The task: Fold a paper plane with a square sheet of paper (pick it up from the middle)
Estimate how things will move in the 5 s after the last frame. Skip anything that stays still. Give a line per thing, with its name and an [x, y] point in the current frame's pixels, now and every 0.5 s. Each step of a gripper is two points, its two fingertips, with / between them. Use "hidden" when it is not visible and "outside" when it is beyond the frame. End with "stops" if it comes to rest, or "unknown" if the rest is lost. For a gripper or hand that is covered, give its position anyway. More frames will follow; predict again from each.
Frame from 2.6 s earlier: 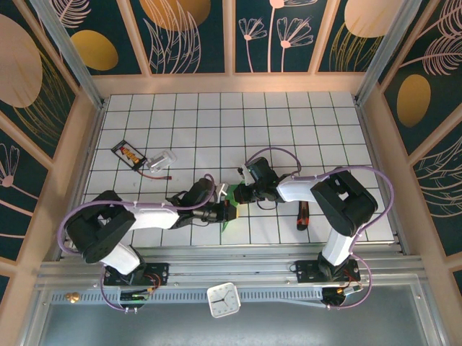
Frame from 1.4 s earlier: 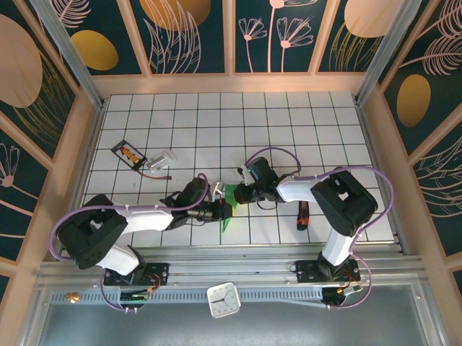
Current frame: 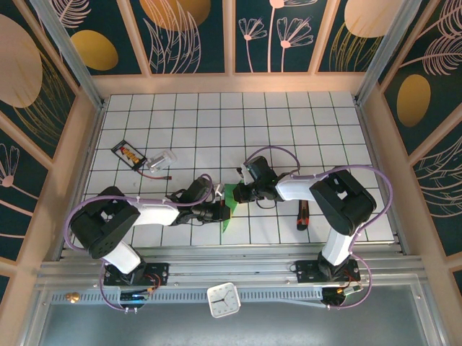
robot's left gripper: [230, 215]/[230, 215] [230, 217]/[230, 217] [228, 221]/[228, 221] [227, 223]/[227, 223] [226, 227]/[226, 227] [224, 233]/[224, 233] [230, 229]/[231, 229] [227, 232]/[227, 232] stops

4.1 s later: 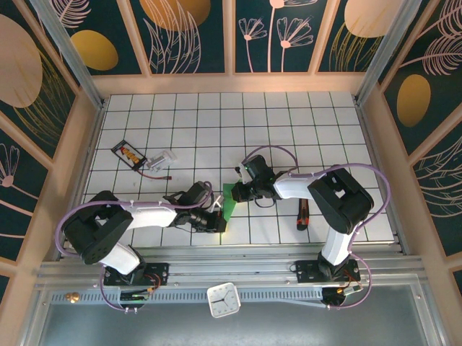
robot's right gripper: [234, 196]/[235, 196] [234, 196]/[235, 196] [234, 196]/[235, 196] [234, 196]/[235, 196] [234, 196]/[235, 196] [234, 196]/[235, 196] [234, 196]/[236, 196] [232, 188]/[234, 188] [229, 214]/[230, 214] stops

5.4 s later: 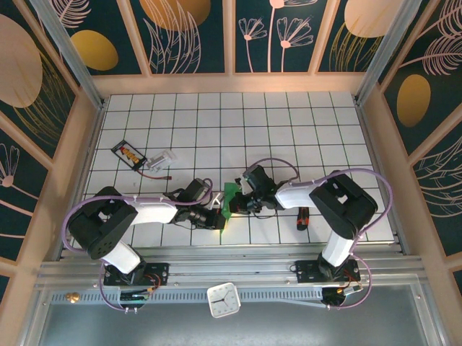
robot's left gripper: [224, 227]/[225, 227] [224, 226]/[225, 226] [225, 226]/[225, 226] [225, 226]/[225, 226] [225, 226]/[225, 226] [225, 226]/[225, 226] [225, 226]/[225, 226] [224, 226]/[224, 226] [224, 226]/[224, 226] [221, 219]/[228, 219] [219, 198]/[223, 197]
robot's right gripper: [230, 210]/[231, 210] [233, 204]/[233, 204] [238, 194]/[238, 194] [247, 180]/[248, 180] [238, 190]/[238, 190] [233, 192]/[234, 192] [236, 190]/[236, 190] [234, 182]/[234, 182] [223, 197]/[223, 197] [239, 177]/[239, 177] [232, 191]/[239, 191]

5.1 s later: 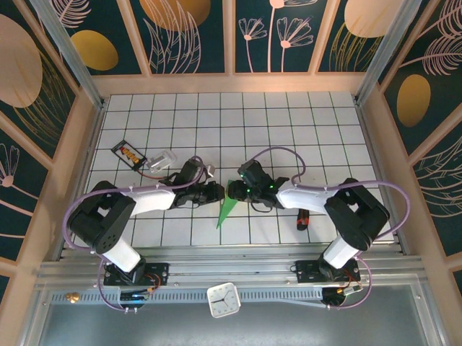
green folded paper plane: [230, 197] [229, 198] [230, 198] [232, 197] [234, 194] [233, 189] [233, 185] [237, 186] stops
robot's left gripper: [221, 196]/[224, 195] [206, 190]/[210, 189] [203, 195]/[208, 194] [204, 195]/[209, 194] [204, 193]/[209, 193] [196, 177]/[202, 174] [213, 180]/[217, 178] [221, 188]/[224, 186] [225, 188]/[229, 185] [227, 183]/[231, 180] [231, 181]/[233, 179]
robot's right gripper: [231, 192]/[241, 193] [220, 195]/[234, 196] [228, 197]/[240, 197] [234, 196]/[239, 196] [237, 185]/[237, 185] [235, 170]/[235, 170] [242, 181]/[242, 181] [245, 183]/[245, 183] [249, 185]/[249, 185] stops

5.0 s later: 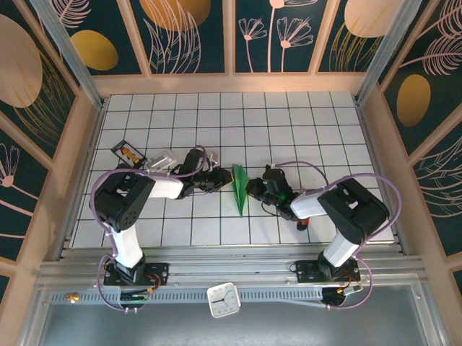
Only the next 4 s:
robot's left gripper: [230, 181]/[233, 179] [231, 180]/[231, 180] [224, 178]/[225, 178] [222, 177]/[225, 175] [219, 170]/[226, 166] [170, 143]/[194, 138] [119, 150]/[145, 144] [119, 166]/[144, 159] [118, 165]/[143, 159]
robot's right gripper: [248, 185]/[248, 185] [250, 185]/[251, 185] [249, 183]/[250, 183] [248, 180]/[249, 180] [250, 171]/[255, 174] [283, 141]/[302, 148] [322, 161]/[345, 172] [325, 160]/[348, 168] [316, 154]/[341, 160]

